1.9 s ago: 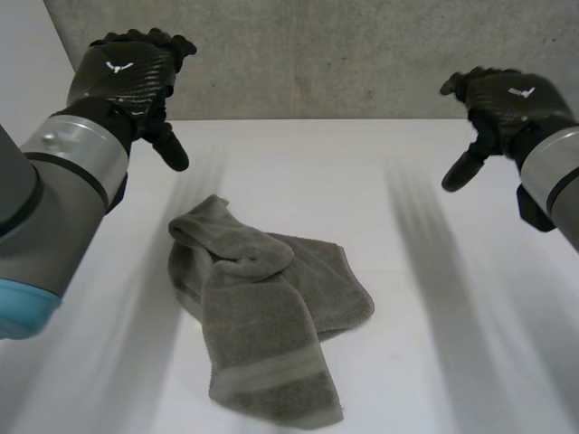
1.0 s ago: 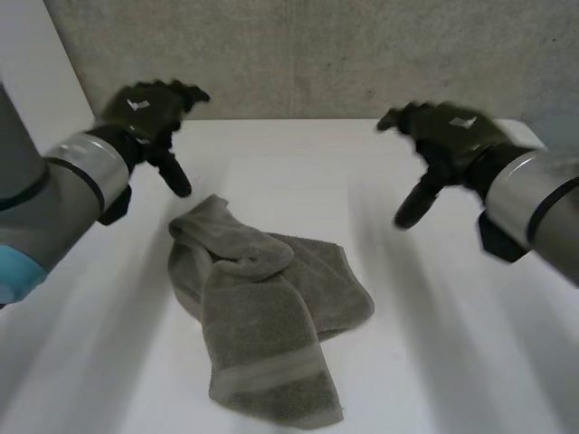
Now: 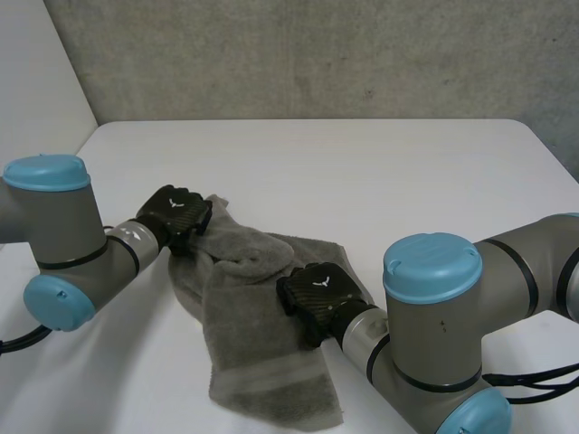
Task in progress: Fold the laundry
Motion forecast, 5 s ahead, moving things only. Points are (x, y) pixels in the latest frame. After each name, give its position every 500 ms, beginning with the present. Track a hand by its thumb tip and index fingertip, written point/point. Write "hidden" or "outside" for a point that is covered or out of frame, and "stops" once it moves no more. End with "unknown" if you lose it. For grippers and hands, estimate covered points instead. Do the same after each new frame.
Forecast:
gray towel: (264, 308) (274, 195) (289, 221) (293, 269) (287, 269) (298, 263) (288, 104) (307, 201) (316, 239) (317, 240) (313, 206)
left robot hand: (181, 250)/(201, 231) (158, 148)/(172, 125) (186, 248)/(209, 181) (202, 327)/(235, 243) (189, 303)/(223, 239) (183, 271)/(205, 244) (156, 129)/(163, 107) (166, 253)/(186, 185) (185, 246)/(209, 185) (187, 246)/(207, 218) (141, 184)/(155, 167)
right robot hand: (310, 341)/(289, 310) (370, 141)/(353, 109) (392, 196)/(373, 165) (399, 292)/(375, 248) (412, 303)/(384, 236) (422, 259)/(396, 225) (454, 119)/(435, 94) (438, 246)/(412, 217) (454, 289)/(427, 257) (459, 292)/(431, 259) (488, 240)/(459, 202)

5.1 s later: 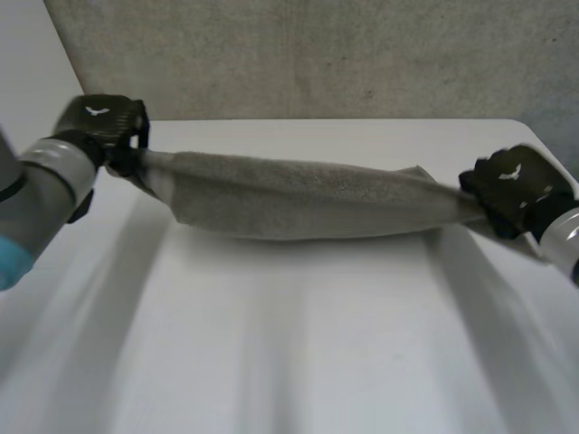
gray towel: (312, 197) (317, 235) (312, 234) (306, 233) (301, 231) (300, 237) stops
left robot hand: (129, 167)/(142, 152) (90, 194)/(106, 174) (100, 218)/(116, 177) (110, 241)/(126, 181) (120, 265)/(136, 184) (119, 300)/(154, 231) (125, 326)/(166, 258) (132, 312)/(166, 259) (133, 309)/(164, 263) (131, 293)/(156, 263) (128, 288)/(150, 262)
right robot hand: (495, 227)/(466, 187) (527, 193)/(493, 169) (499, 228)/(466, 202) (471, 262)/(438, 235) (443, 297)/(411, 268) (448, 306)/(412, 273) (449, 310)/(412, 276) (449, 312)/(412, 276) (450, 313)/(413, 277) (453, 311)/(415, 276) (457, 313)/(418, 277)

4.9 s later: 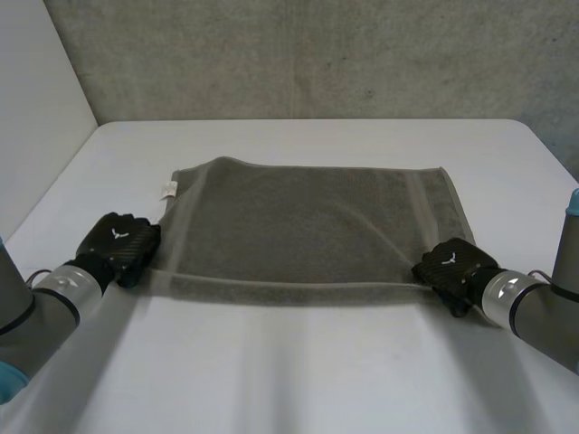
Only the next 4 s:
gray towel: (302, 233) (314, 251) (317, 254) (317, 254) (317, 254) (318, 252) (322, 251) (336, 263) (351, 260)
left robot hand: (129, 281)/(149, 262) (121, 317)/(151, 261) (132, 324)/(161, 272) (140, 326)/(172, 269) (144, 326)/(176, 266) (149, 304)/(174, 261) (147, 294)/(165, 273) (141, 307)/(162, 283) (165, 240)/(184, 222)
right robot hand: (455, 310)/(417, 275) (465, 324)/(422, 287) (465, 328)/(422, 291) (464, 332)/(421, 295) (464, 334)/(421, 297) (464, 335)/(421, 297) (474, 337)/(429, 300) (506, 332)/(458, 297) (496, 246)/(462, 218)

